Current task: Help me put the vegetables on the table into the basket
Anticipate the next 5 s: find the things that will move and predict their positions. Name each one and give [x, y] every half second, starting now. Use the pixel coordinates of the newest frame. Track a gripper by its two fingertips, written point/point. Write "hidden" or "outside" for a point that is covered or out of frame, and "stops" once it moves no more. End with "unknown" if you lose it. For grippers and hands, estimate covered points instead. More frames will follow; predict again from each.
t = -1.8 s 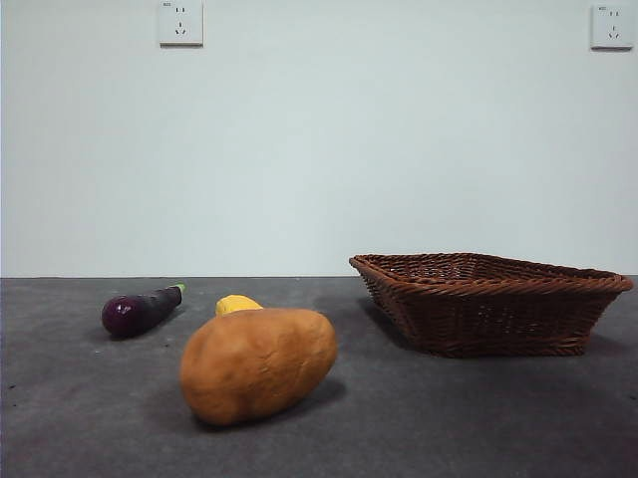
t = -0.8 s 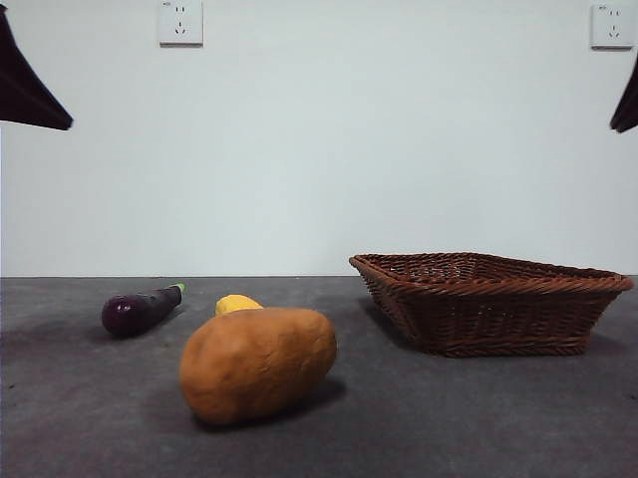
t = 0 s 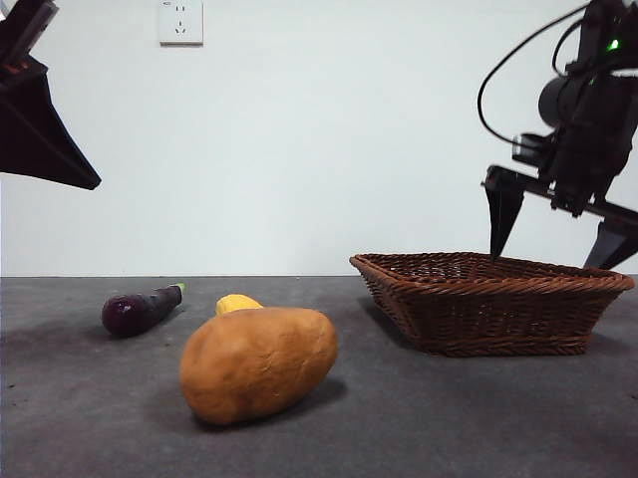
brown wicker basket: [488, 301] [486, 296] [527, 182] [538, 137] [537, 129] [544, 129] [515, 125] [486, 129] [540, 159] [549, 160] [550, 160]
yellow corn cob: [241, 314] [241, 314] [241, 314] [241, 314] [241, 314] [278, 172] [329, 107] [384, 151] [463, 178] [469, 177] [471, 177]
left gripper: [90, 184]/[99, 183] [101, 190]/[113, 181] [154, 237]/[241, 207] [197, 307]/[285, 291] [208, 326]/[273, 318] [253, 174]/[311, 172] [294, 95]/[363, 66] [290, 106]/[370, 41] [224, 112]/[297, 44] [227, 238]/[302, 213] [223, 339]/[302, 367]
right gripper: [493, 261]/[581, 275] [534, 275]/[549, 274] [578, 155]/[590, 153] [605, 104]/[617, 102] [613, 95]/[625, 93] [618, 90]/[630, 88] [577, 79]/[589, 76] [536, 78]/[549, 75] [604, 115]/[616, 112] [611, 116]/[623, 113] [612, 117]/[624, 115]

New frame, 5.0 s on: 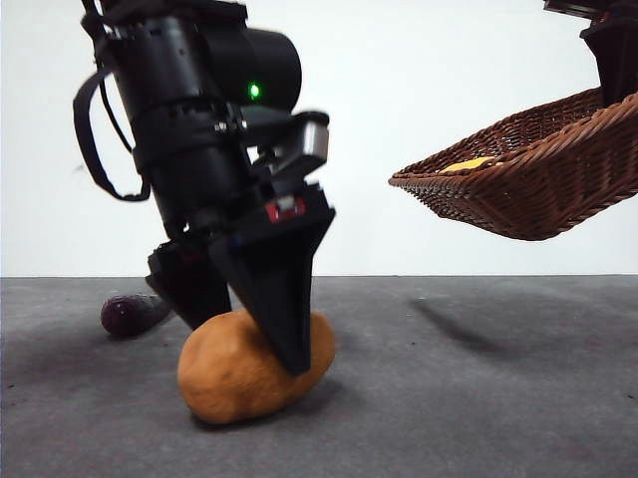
brown wicker basket: [550, 160] [550, 160] [512, 148] [447, 132] [444, 133] [489, 147] [495, 149] [495, 149] [495, 149] [471, 139] [421, 123]
yellow corn cob: [471, 177] [471, 177] [430, 172] hidden hidden [409, 178] [409, 178] [409, 178] [409, 178] hidden hidden
orange-brown potato: [257, 364] [291, 243] [336, 45] [391, 48] [408, 124] [457, 144] [466, 145] [466, 145] [466, 145] [443, 138] [394, 115]
purple eggplant: [141, 311] [141, 311] [141, 311] [141, 311] [141, 311] [141, 311] [141, 311] [136, 311] [189, 204] [315, 90] hidden
left gripper: [221, 344]/[300, 372] [253, 232]/[344, 231] [292, 59]/[382, 32] [354, 65]/[440, 32] [326, 89]/[423, 33] [124, 172]/[210, 159] [88, 298]/[168, 294] [98, 312]/[149, 316] [151, 205]/[196, 210] [277, 108]/[330, 84] [305, 112]/[385, 46]
right gripper: [612, 117]/[624, 115] [612, 117]/[624, 115] [570, 108]/[582, 105] [499, 89]/[511, 86] [486, 86]/[499, 83] [538, 105]/[550, 102] [546, 108]/[558, 105] [546, 108]/[558, 105] [546, 108]/[558, 105] [523, 96]/[536, 94] [472, 74]/[485, 72]

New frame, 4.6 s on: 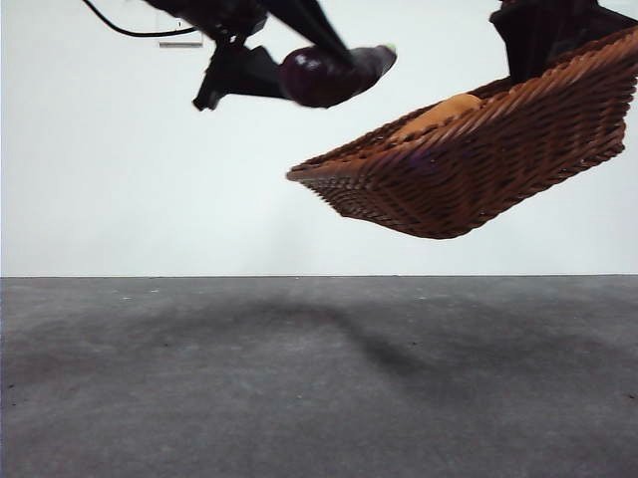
brown wicker basket: [467, 137] [414, 121] [490, 139] [481, 286] [480, 302] stops
yellow corn cob: hidden hidden [406, 158] [407, 275] [406, 288] stops
orange-brown potato: [439, 136] [387, 111] [460, 133] [452, 275] [450, 291] stops
purple eggplant: [335, 75] hidden [424, 155] [424, 271] [423, 285] stops
left gripper: [297, 96]/[351, 66] [306, 115]/[390, 42] outside outside outside outside outside outside [0, 55]/[24, 48] outside outside
right gripper: [519, 95]/[532, 92] [464, 71]/[477, 68] [541, 102]/[553, 99] [527, 263]/[539, 263] [508, 276]/[568, 275] outside outside outside outside outside outside

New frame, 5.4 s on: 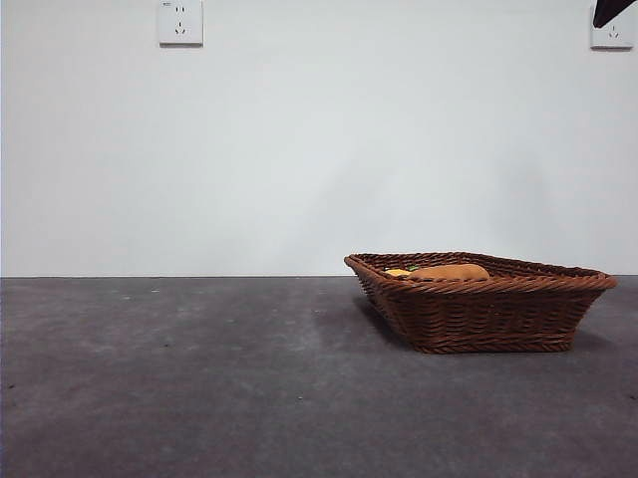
right gripper: [596, 27]/[636, 35] [595, 25]/[636, 33] [595, 25]/[636, 33] [620, 12]/[636, 20] outside outside outside outside outside outside outside

